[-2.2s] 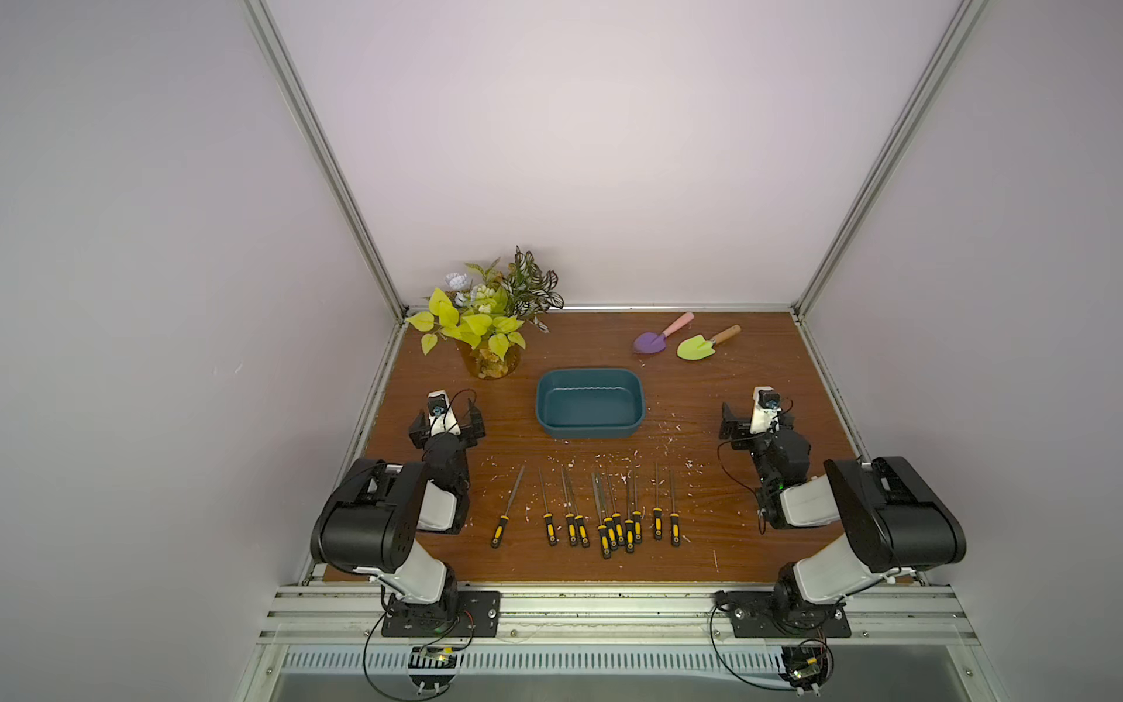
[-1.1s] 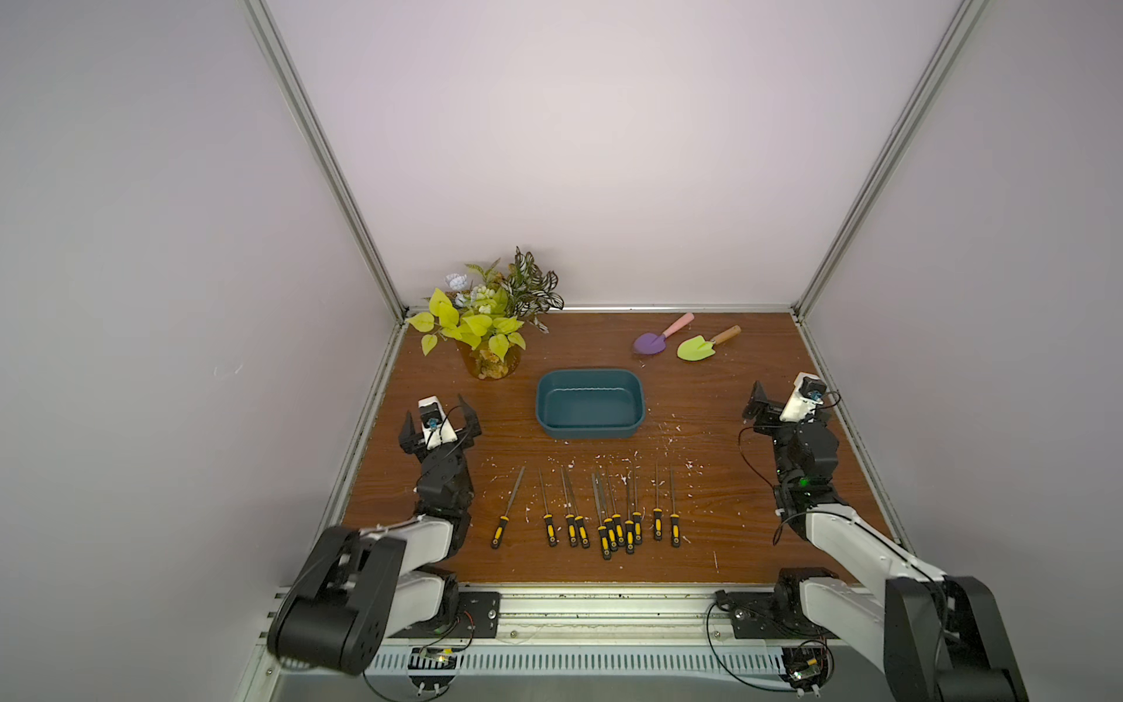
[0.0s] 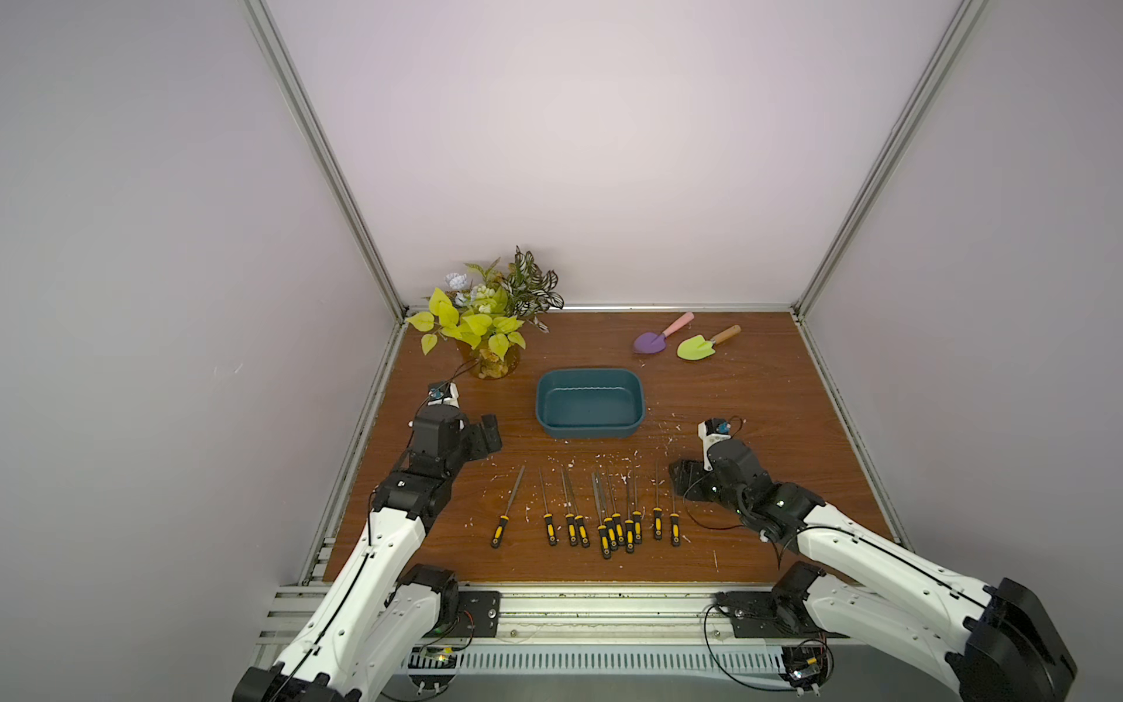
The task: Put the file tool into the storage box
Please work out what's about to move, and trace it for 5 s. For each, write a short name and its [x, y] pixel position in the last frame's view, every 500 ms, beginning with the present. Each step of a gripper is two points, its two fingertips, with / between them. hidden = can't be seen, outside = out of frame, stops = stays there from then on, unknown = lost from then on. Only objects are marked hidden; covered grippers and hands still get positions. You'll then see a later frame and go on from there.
file with yellow-black handle: [672, 509] [672, 509] [672, 509] [672, 509] [676, 494] [665, 449] [624, 401] [597, 395] stops
left gripper: [474, 426]/[495, 418] [497, 453]/[504, 425] [511, 458]/[511, 426] [518, 460]/[516, 428] [527, 461]/[527, 429] [539, 455]/[543, 424] [544, 446]/[553, 417] [542, 448]/[551, 418] stops
right gripper: [672, 469]/[686, 486] [670, 511]/[683, 530] [670, 519]/[684, 530] [669, 525]/[681, 528] [674, 512]/[683, 515] [664, 469]/[673, 469] [631, 417]/[639, 412] [610, 406]/[616, 398] [606, 402]/[611, 393] [604, 404]/[610, 392] [607, 405]/[618, 389]

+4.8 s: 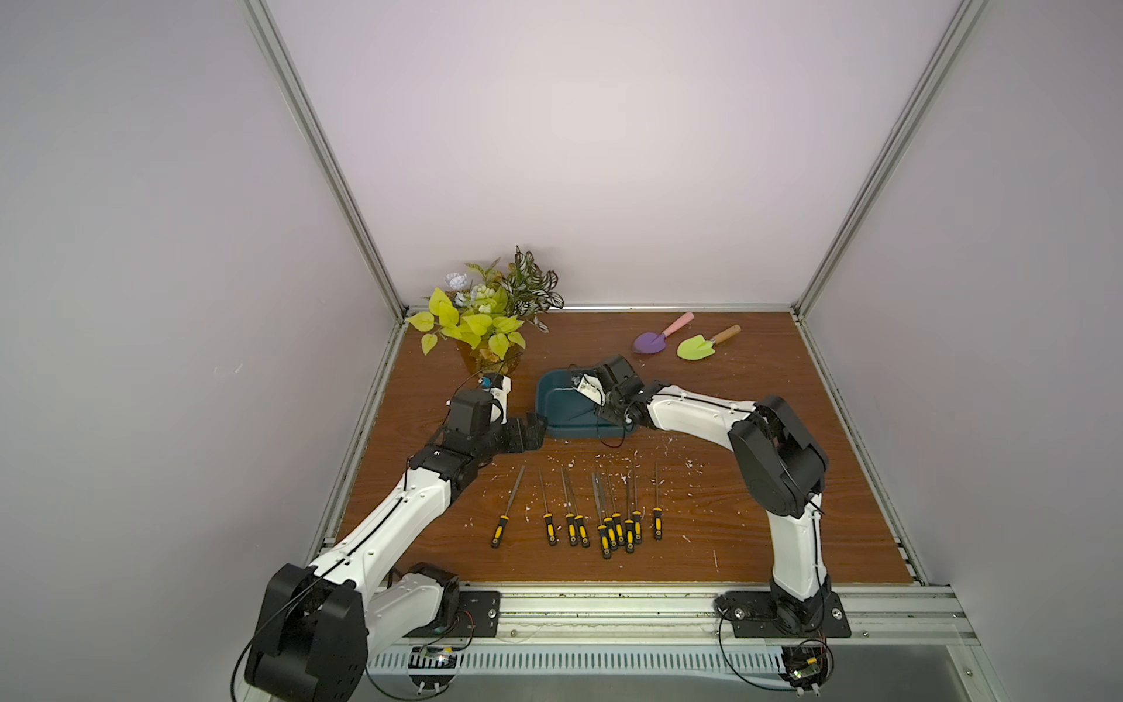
file with yellow-black handle: [656, 504] [656, 504] [656, 504] [656, 504] [656, 504] hidden hidden hidden [654, 474] [621, 435] [602, 393]
right gripper: [604, 407]/[611, 390] [621, 414]/[637, 408] [658, 472]/[675, 494] [647, 511]/[665, 524] [651, 518]/[667, 526] [651, 521]/[665, 526] [651, 523]/[663, 525] [652, 523]/[662, 525] [653, 497]/[662, 497] [632, 463]/[640, 458] [614, 407]/[619, 400]

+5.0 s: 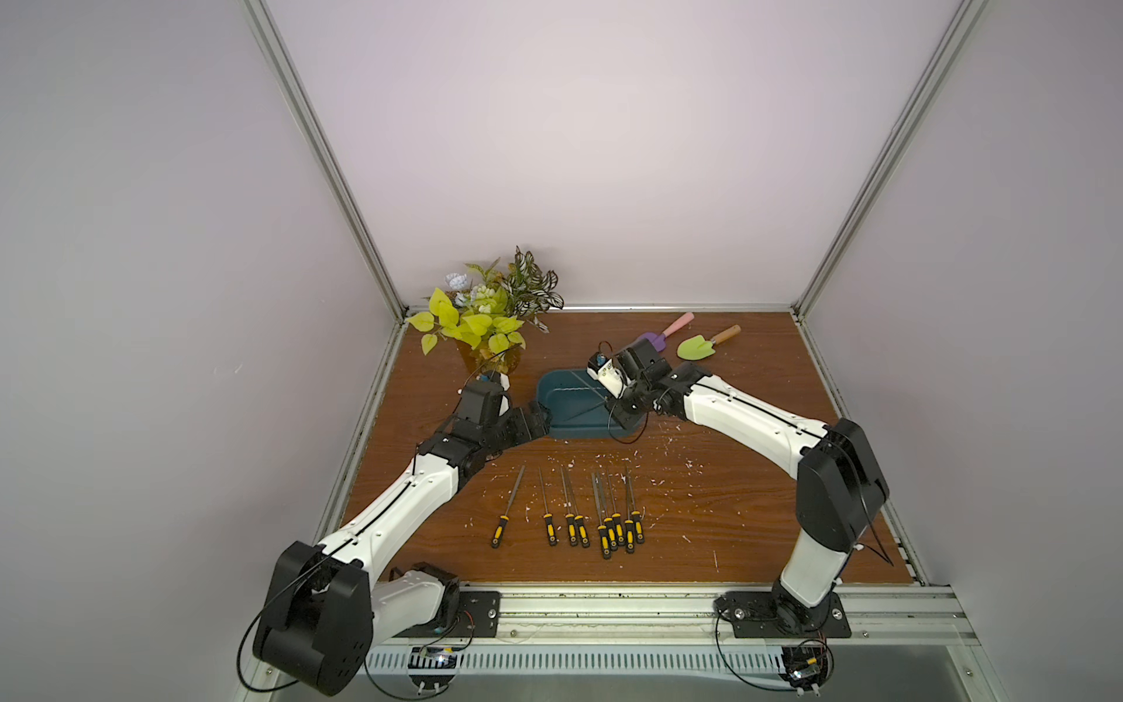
left gripper: [547, 432]/[542, 407] [545, 428]/[538, 403] [547, 427]/[542, 402] [547, 428]/[542, 404] [555, 414]/[546, 391] [551, 407]/[540, 386] [556, 405]/[547, 384] [560, 401]/[551, 379] stops
right gripper: [614, 407]/[619, 400] [614, 398]/[619, 391] [608, 398]/[613, 390] [605, 397]/[611, 388] [604, 395]/[616, 381] [619, 467]/[637, 481] [630, 504]/[648, 516] [638, 510]/[653, 518] [641, 517]/[655, 521] stops

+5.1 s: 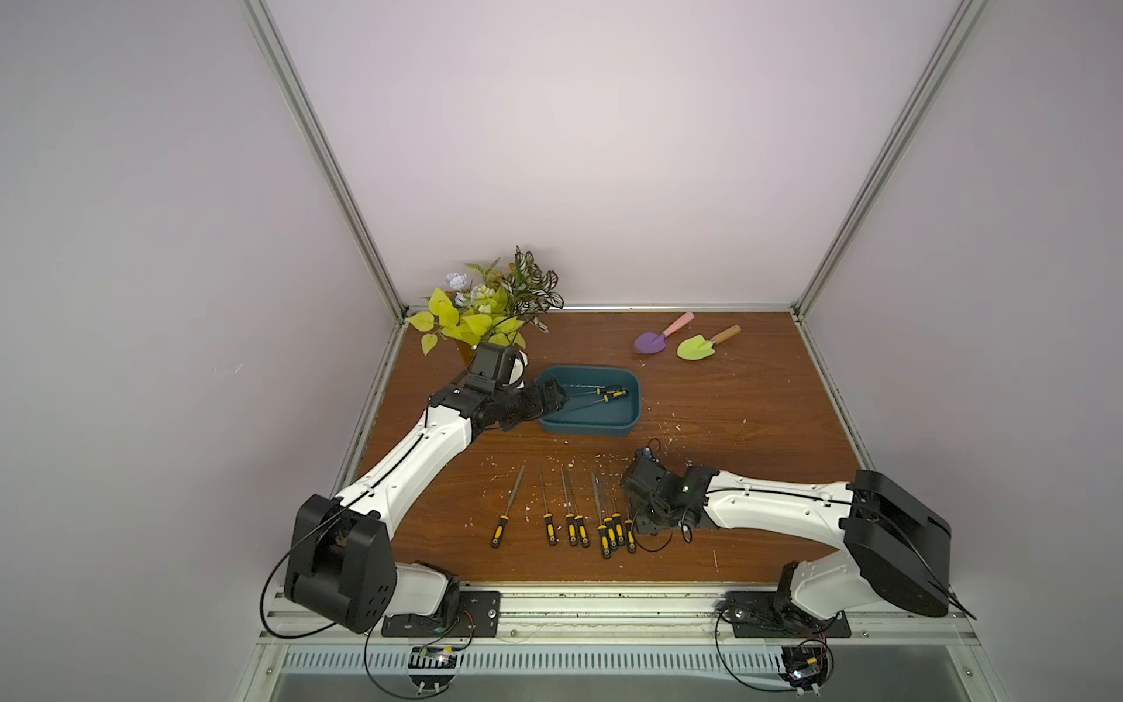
file with yellow-black handle: [635, 500] [630, 434] [608, 383] [594, 381] [591, 396] [584, 408] [576, 417] [586, 415] stops
left gripper: [563, 405]/[558, 381] [565, 388]/[558, 364] [554, 378]/[544, 355] [544, 379]/[534, 356] [540, 384]/[531, 361] [538, 392]/[530, 369] [537, 402]/[530, 379] [537, 404]/[530, 381] [538, 406]/[531, 382] [546, 415]/[540, 391] [557, 429]/[553, 406]
right gripper: [637, 521]/[646, 521] [633, 455]/[641, 453] [614, 401]/[623, 397] [604, 396]/[612, 390] [604, 410]/[611, 404] [594, 422]/[602, 415] [577, 432]/[587, 425] [573, 421]/[590, 411] [577, 412]/[595, 405] [591, 452]/[609, 449] [607, 517]/[626, 521]

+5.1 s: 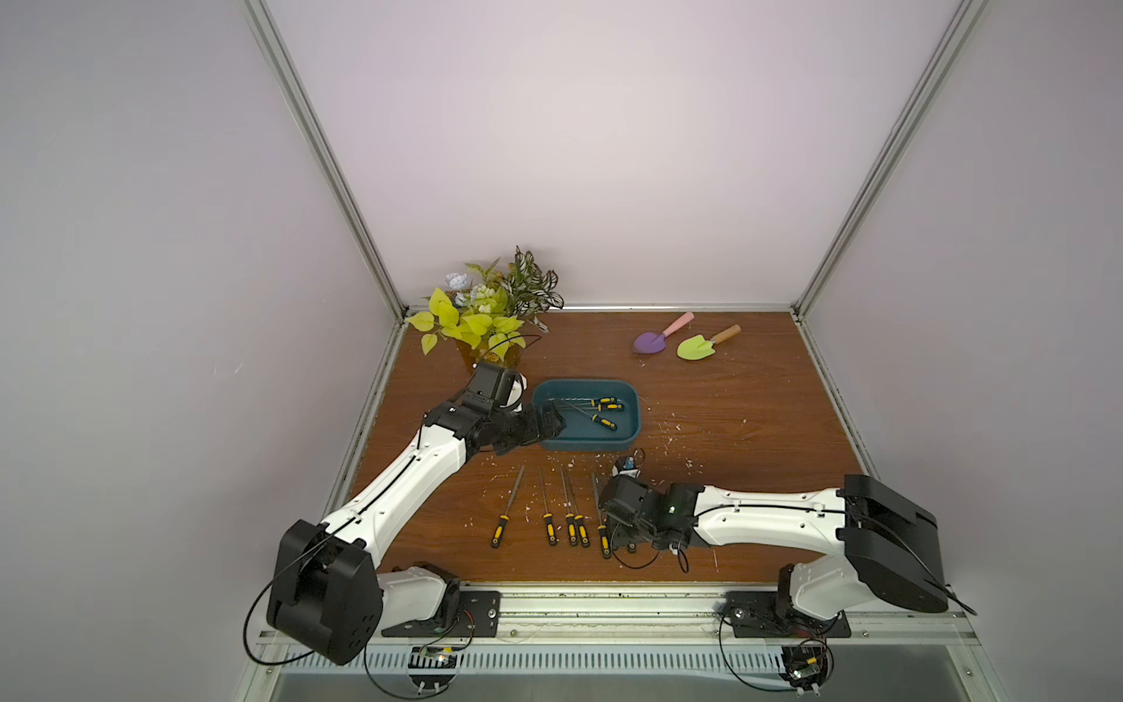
file with yellow-black handle: [628, 516] [632, 515] [637, 514] [639, 514] [639, 514] [638, 513] [637, 512] [637, 512] [647, 489] [631, 436] [600, 417]
left gripper: [560, 432]/[556, 409] [558, 436]/[554, 413] [556, 440]/[551, 417] [556, 441]/[551, 418] [556, 441]/[551, 418] [556, 441]/[551, 419] [556, 441]/[551, 419] [556, 441]/[551, 418] [556, 433]/[551, 409] [556, 419]/[550, 395] [548, 413]/[541, 388]
right gripper: [611, 530]/[630, 535] [622, 530]/[641, 535] [634, 530]/[652, 535] [640, 528]/[654, 532] [627, 523]/[645, 528] [635, 528]/[650, 529] [639, 530]/[650, 530] [639, 530]/[648, 530] [647, 508]/[656, 508] [637, 458]/[646, 455] [611, 433]/[619, 427]

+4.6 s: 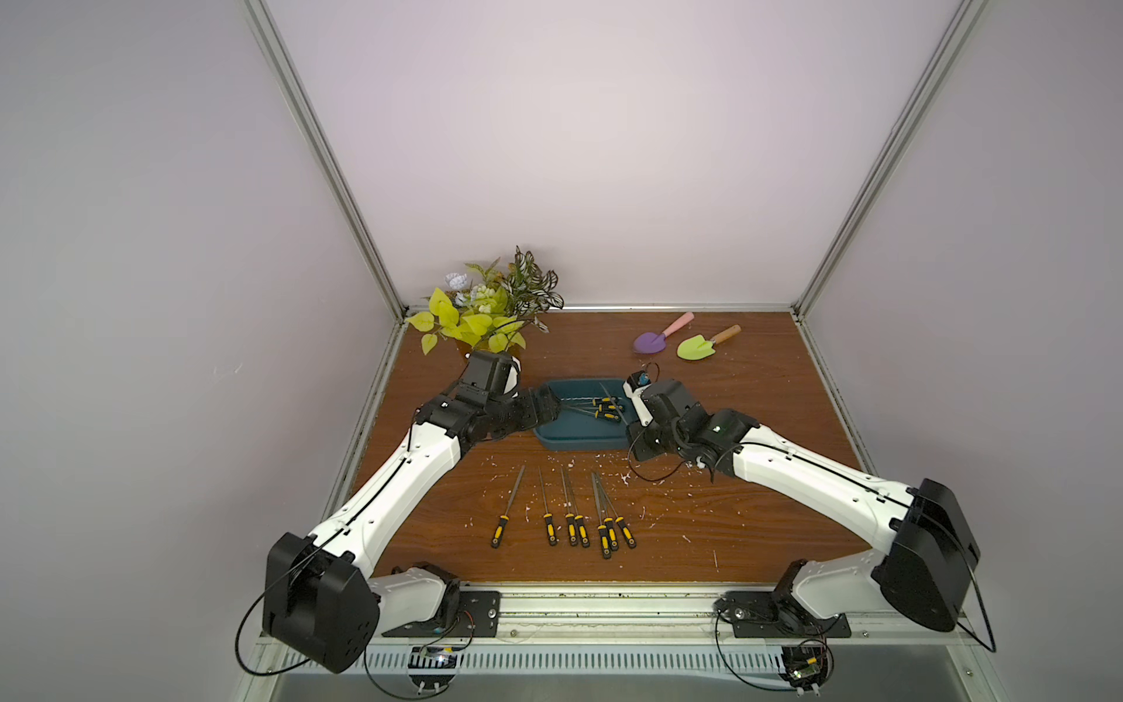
file with yellow-black handle: [623, 423] [592, 415] [588, 422] [589, 429] stops
left gripper: [556, 416]/[549, 391] [545, 411]/[538, 387] [542, 411]/[535, 386] [541, 407]/[533, 383] [551, 411]/[544, 389] [552, 435]/[547, 414] [545, 455]/[540, 434] [541, 463]/[536, 440] [539, 467]/[533, 443] [540, 457]/[533, 434] [542, 446]/[533, 423]
right gripper: [632, 446]/[640, 441] [604, 429]/[611, 422] [600, 432]/[607, 425] [599, 435]/[609, 425] [608, 432]/[621, 423] [616, 469]/[631, 473] [617, 511]/[632, 522] [619, 525]/[633, 531] [620, 533]/[632, 534] [632, 535]/[641, 532] [642, 524]/[650, 519]

